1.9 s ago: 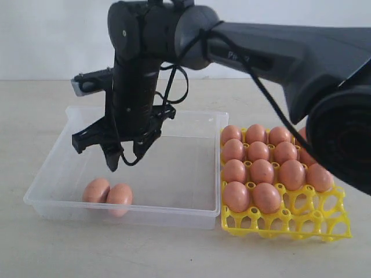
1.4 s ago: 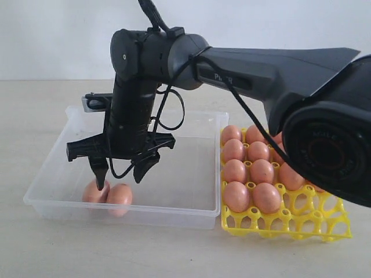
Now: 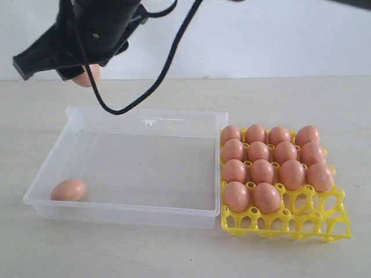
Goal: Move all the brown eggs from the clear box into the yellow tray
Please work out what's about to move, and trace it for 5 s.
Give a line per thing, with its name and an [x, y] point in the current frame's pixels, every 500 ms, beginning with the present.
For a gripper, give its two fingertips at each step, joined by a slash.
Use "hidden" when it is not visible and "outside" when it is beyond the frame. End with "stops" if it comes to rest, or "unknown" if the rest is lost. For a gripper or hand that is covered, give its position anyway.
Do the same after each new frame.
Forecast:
brown egg: [85, 72] [234, 91] [348, 43] [292, 67] [291, 159] [297, 191] [298, 196] [299, 199] stops
brown egg: [68, 192] [75, 199] stops
robot's right gripper: [59, 73]/[90, 57] [214, 133]/[246, 114] outside [249, 48]/[262, 46] [270, 178]/[289, 171] [283, 184]/[304, 177] [283, 187]/[304, 181] [282, 185]/[307, 179] [258, 53]/[267, 53] [146, 118]/[146, 118] [71, 156]/[82, 143]

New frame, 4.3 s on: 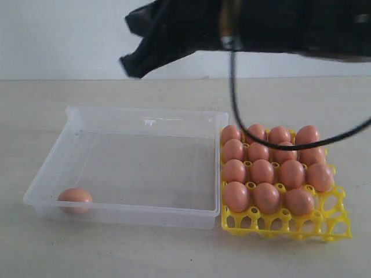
brown egg: [75, 201] [75, 201] [75, 201] [77, 199] [86, 192] [95, 182] [108, 156] hidden hidden [311, 70] [308, 138]
robot's right gripper: [130, 27]/[130, 26] [79, 139]/[79, 139] [74, 184]/[95, 161] [59, 190]/[83, 168] [66, 205]/[88, 184] [82, 198]/[101, 182] [83, 131]/[105, 114] [136, 125]/[162, 102] [355, 74]/outside [294, 53]/[305, 58] [285, 134]/[296, 131]

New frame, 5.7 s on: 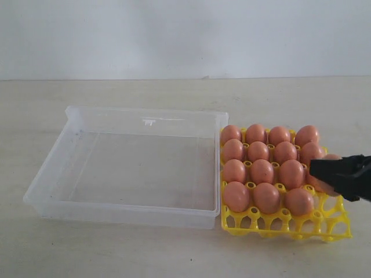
brown egg: [331, 175] [345, 184] [330, 199] [328, 196] [327, 200] [327, 201] [328, 201] [328, 201] [328, 201] [329, 199] [329, 196]
robot's right gripper: [314, 166]/[336, 163] [327, 174]/[352, 173] [314, 187]/[337, 189] [310, 185]/[332, 184] [310, 189]/[335, 188] [308, 184]/[333, 183] [307, 153]/[331, 153] outside [361, 183]/[361, 183] [332, 212]/[332, 212] [339, 240]/[339, 240]

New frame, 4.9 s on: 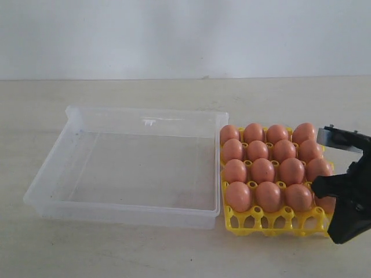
robot's right gripper: [336, 237]/[336, 237] outside outside outside outside outside outside outside stops

